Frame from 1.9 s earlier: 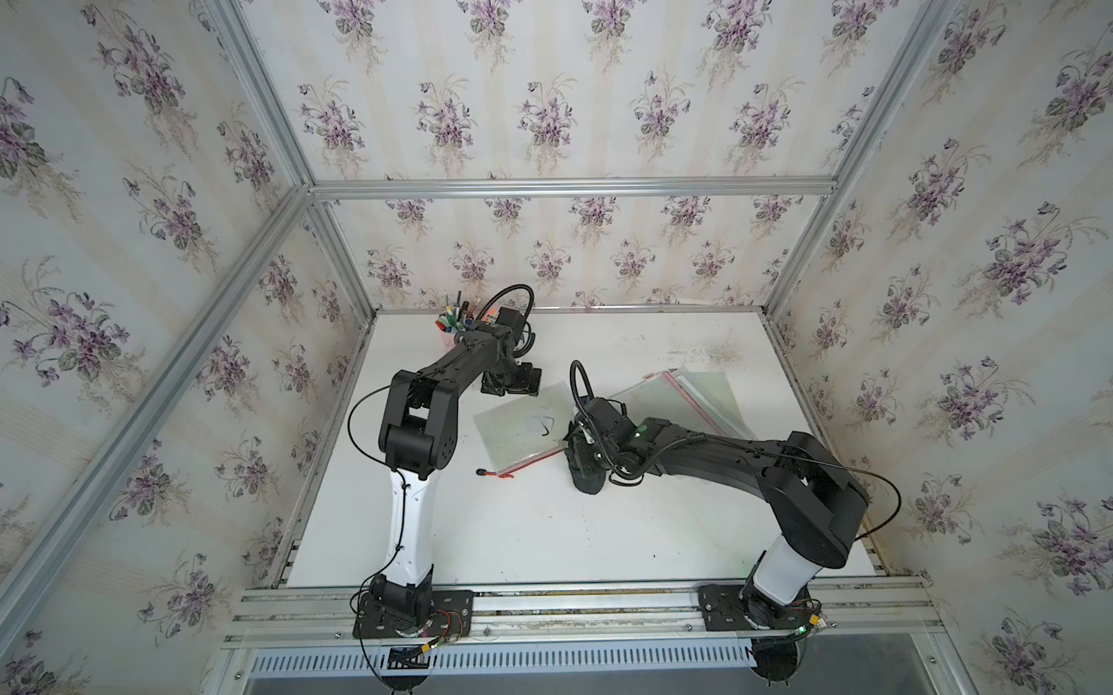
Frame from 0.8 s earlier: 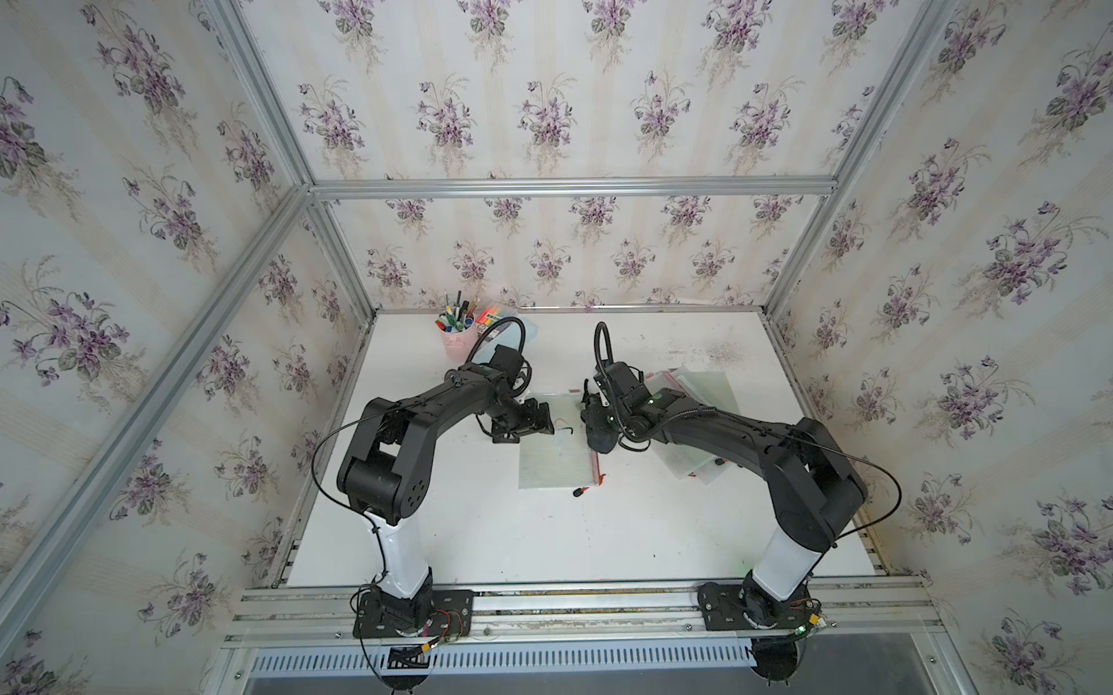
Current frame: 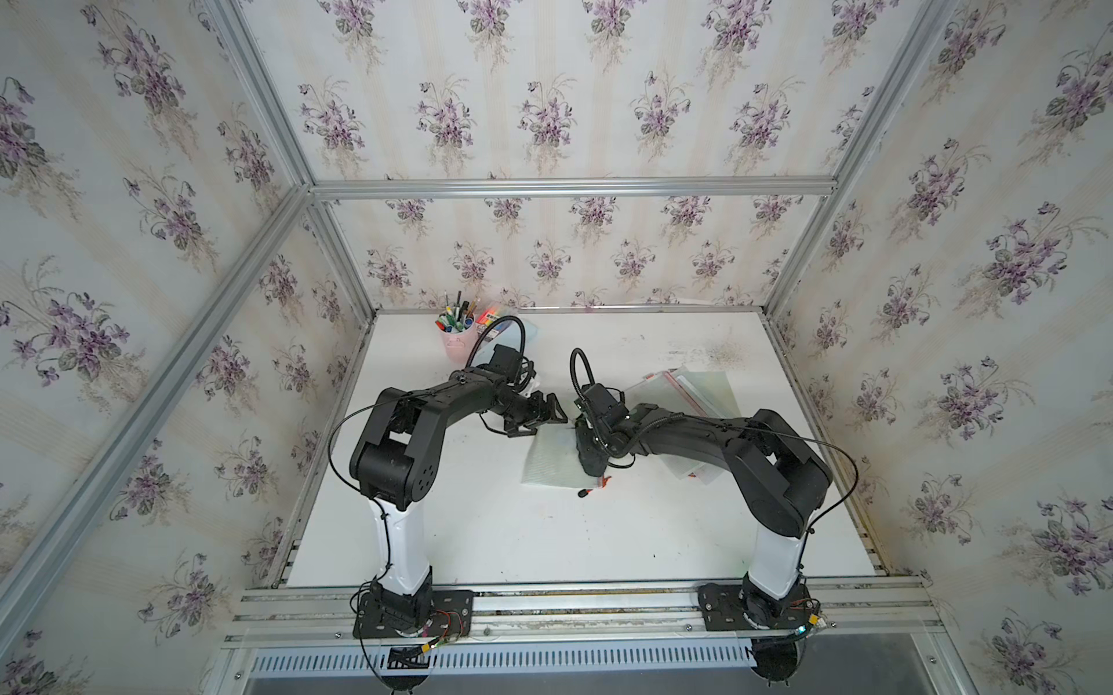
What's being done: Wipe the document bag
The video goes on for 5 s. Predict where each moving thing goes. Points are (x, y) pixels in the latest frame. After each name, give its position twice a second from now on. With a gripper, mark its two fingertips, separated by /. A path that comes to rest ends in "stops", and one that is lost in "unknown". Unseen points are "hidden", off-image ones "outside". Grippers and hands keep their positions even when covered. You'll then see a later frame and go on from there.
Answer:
dark grey cleaning cloth: (591, 448) (590, 447) (590, 445) (593, 433) (591, 411) (581, 422) (574, 429) (579, 421) (577, 417) (574, 419) (598, 408)
robot's left gripper: (538, 433)/(566, 421) (546, 417)/(570, 402) (543, 416)/(556, 408) (541, 436)/(544, 434) (547, 447)/(547, 446) stops
robot's right gripper: (582, 442)/(592, 440) (581, 442)/(591, 440) (581, 440)/(590, 438) (584, 434)/(594, 432) (573, 402)/(583, 399) (582, 425)/(590, 423) (591, 420)/(598, 419) (587, 414)/(594, 413) (585, 412)/(593, 411) (565, 417)/(573, 414) (591, 404)/(599, 402)

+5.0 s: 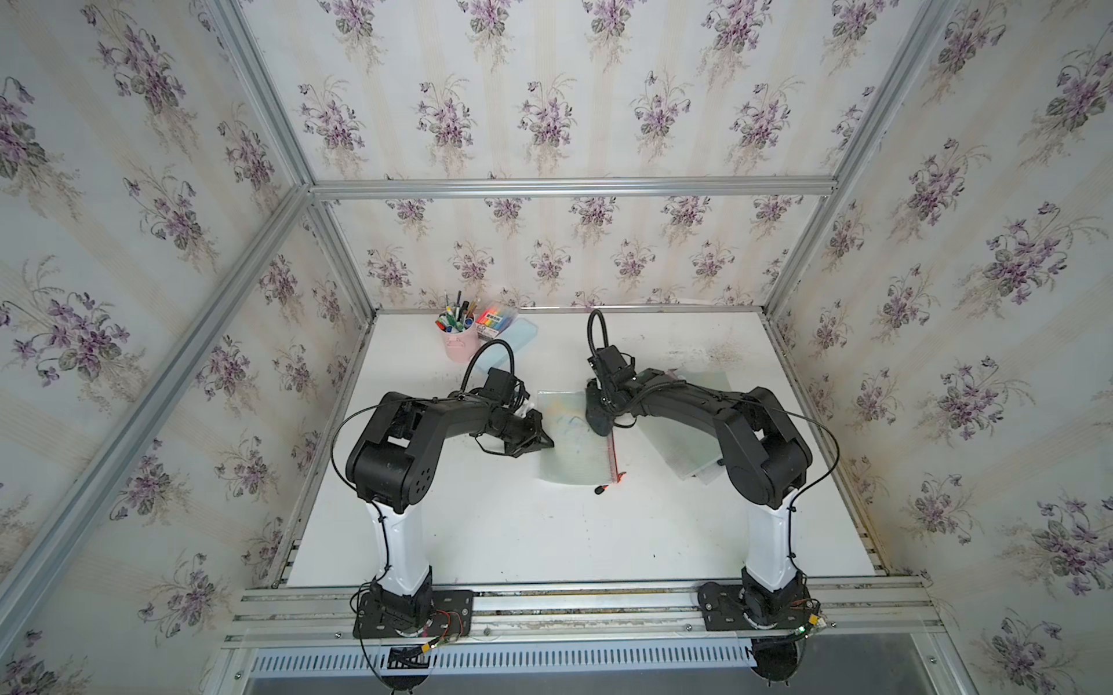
translucent document bag with red zipper: (574, 438) (574, 438) (573, 437) (571, 436) (567, 433) (543, 429) (471, 427) (525, 456) (562, 459) stops
dark grey cleaning cloth: (598, 408) (573, 439) (582, 437) (592, 433) (597, 437) (603, 435) (622, 416) (652, 406) (645, 405) (588, 431) (580, 435)
robot's left gripper: (551, 448)/(552, 447) (552, 447)/(552, 447) (552, 446)/(552, 446) (551, 447)/(552, 446) (552, 446)/(552, 445) (525, 425)/(526, 425) (479, 409)/(480, 409) (564, 449)/(569, 451) (539, 434)/(578, 431) (517, 463)/(547, 454) (536, 451)/(559, 439)
robot's right gripper: (591, 404)/(599, 402) (591, 421)/(599, 420) (597, 422)/(605, 421) (599, 426)/(608, 424) (582, 462)/(591, 460) (603, 424)/(612, 423) (620, 407)/(629, 406) (662, 399)/(672, 400) (640, 396)/(650, 396) (580, 430)/(589, 428) (574, 431)/(583, 429)

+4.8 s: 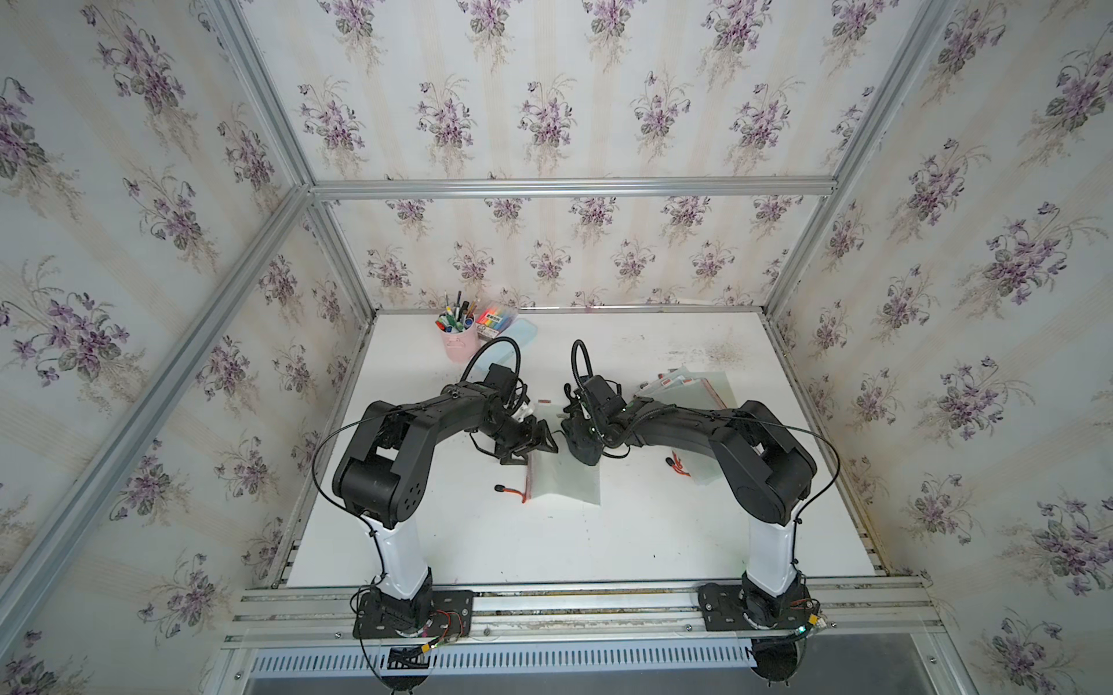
dark grey cleaning cloth: (581, 436) (578, 434) (576, 432) (572, 430) (564, 428) (565, 426) (577, 412) (575, 413) (579, 408) (580, 408) (569, 427)
robot's left gripper: (532, 462)/(557, 451) (528, 434)/(548, 419) (531, 452)/(542, 443) (537, 460)/(538, 459) (546, 458)/(546, 458) (553, 455)/(554, 454) stops
robot's right gripper: (577, 434)/(586, 432) (574, 431)/(583, 429) (574, 428)/(582, 427) (560, 436)/(569, 433) (578, 419)/(586, 417) (568, 421)/(576, 418) (553, 425)/(562, 422) (554, 419)/(564, 415) (566, 416)/(577, 413) (584, 401)/(595, 400) (588, 414)/(599, 413)

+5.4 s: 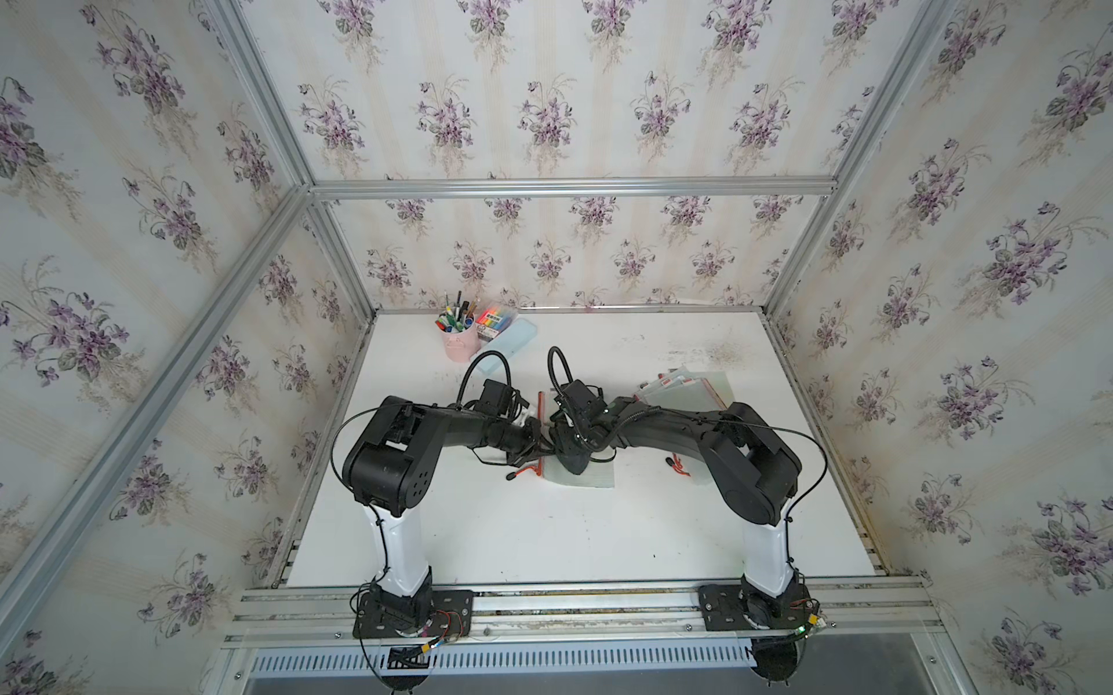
translucent document bag with red zipper: (576, 438) (576, 436) (574, 435) (572, 434) (572, 434) (574, 435) (584, 436) (594, 437) (611, 438) (640, 437) (668, 436)
dark grey cleaning cloth: (569, 445) (593, 438) (591, 436) (582, 442) (571, 451) (586, 437) (632, 415) (677, 394) (696, 381) (677, 383) (657, 385)
robot's left gripper: (555, 455)/(556, 455) (555, 454)/(556, 453) (545, 431)/(553, 424) (546, 423)/(546, 422) (548, 423)/(548, 423) (548, 423)/(548, 423) (548, 423)/(549, 422) (553, 413)/(554, 413) (628, 409)/(629, 409) (665, 402)/(665, 402) (629, 414)/(665, 401)
robot's right gripper: (565, 442)/(576, 439) (585, 435)/(596, 432) (581, 435)/(591, 432) (579, 433)/(590, 429) (587, 470)/(598, 465) (571, 431)/(581, 428) (555, 460)/(565, 455) (591, 426)/(600, 423) (731, 365)/(743, 368) (738, 367)/(750, 371) (722, 376)/(735, 378)

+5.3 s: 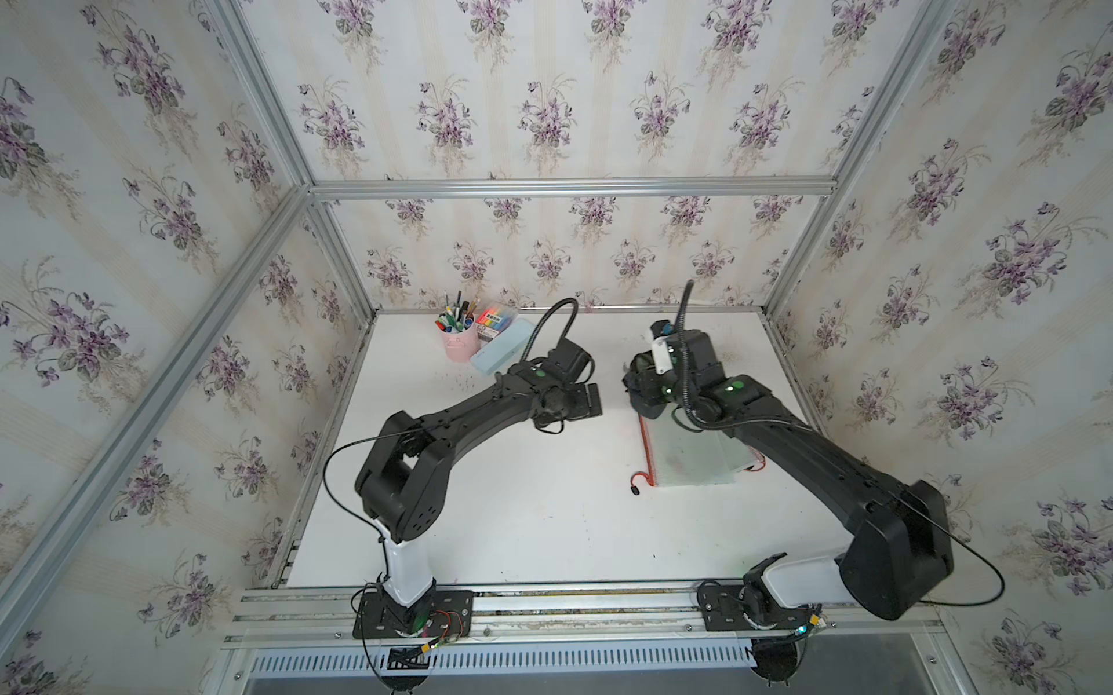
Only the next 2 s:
dark grey cleaning cloth: (645, 386) (608, 408) (571, 431) (556, 440) (556, 440)
robot's left gripper: (553, 415)/(593, 406) (454, 423)/(495, 407) (413, 427)/(457, 415) (407, 419)/(450, 411) (417, 406)/(459, 402)
robot's right gripper: (635, 378)/(646, 376) (538, 426)/(569, 410) (653, 382)/(694, 379) (702, 407)/(743, 412) (701, 397)/(742, 400)

